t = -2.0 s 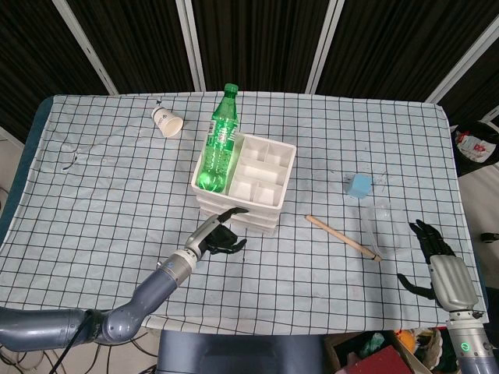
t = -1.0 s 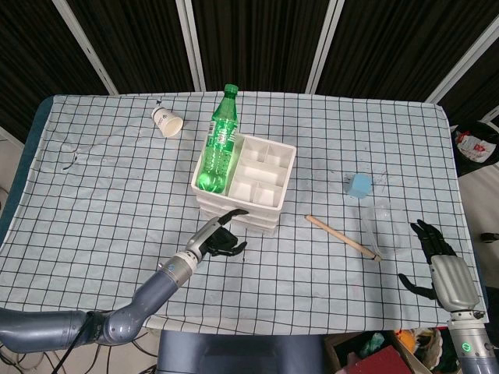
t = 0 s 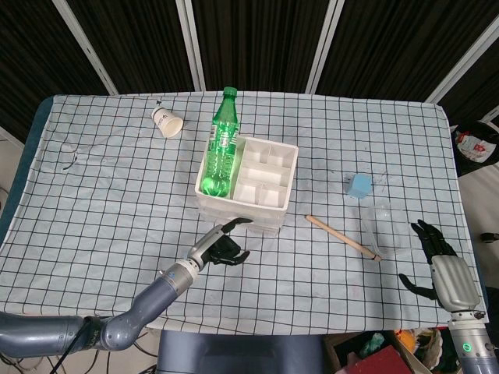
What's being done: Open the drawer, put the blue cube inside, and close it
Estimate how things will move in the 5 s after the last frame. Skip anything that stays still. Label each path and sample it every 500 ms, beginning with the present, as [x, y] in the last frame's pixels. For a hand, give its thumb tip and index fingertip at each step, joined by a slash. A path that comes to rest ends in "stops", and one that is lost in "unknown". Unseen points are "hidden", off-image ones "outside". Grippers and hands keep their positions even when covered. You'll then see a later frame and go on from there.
clear plastic drawer: [244, 192] [242, 199] [242, 199] [242, 199] [242, 199] [241, 205] [239, 215] stops
left robot hand: [249, 252]/[252, 221] [238, 263]/[242, 228] [214, 273]/[221, 234] [199, 256]/[209, 215] [200, 246]/[210, 210] [202, 245]/[210, 220] [198, 252]/[207, 224] [187, 262]/[193, 210] [146, 261]/[148, 215] [146, 273]/[151, 236] [176, 272]/[181, 242]

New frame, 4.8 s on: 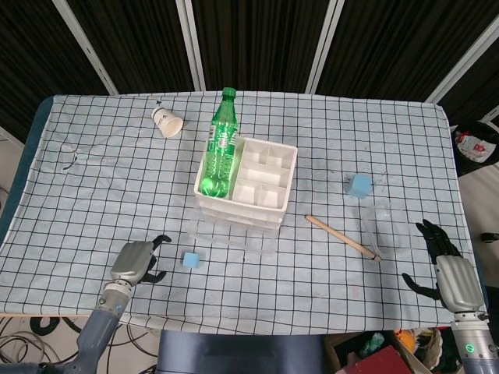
small blue cube: [191, 260] [191, 261] [190, 264] [180, 255] [180, 238] [203, 225] [236, 233] stops
left robot hand: [165, 272]/[170, 240] [187, 272]/[193, 246] [189, 273]/[194, 255] [179, 264]/[184, 246] [178, 249]/[184, 229] [201, 235]/[208, 216] [226, 240]/[232, 212] [205, 239]/[206, 232] [181, 259]/[179, 256] [191, 271]/[189, 268] [213, 271]/[211, 268]

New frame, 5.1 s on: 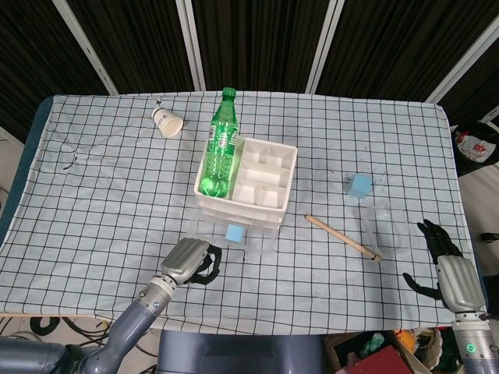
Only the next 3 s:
small blue cube: [235, 233] [235, 230] [238, 217] [241, 205] hidden hidden hidden
clear plastic drawer: [238, 219] [239, 215] [242, 202] [244, 189] [246, 184] stops
left robot hand: [218, 270]/[216, 267] [234, 267]/[232, 265] [238, 253]/[236, 250] [239, 238]/[238, 235] [233, 238]/[232, 235] [156, 244]/[160, 228] [84, 265]/[78, 206]

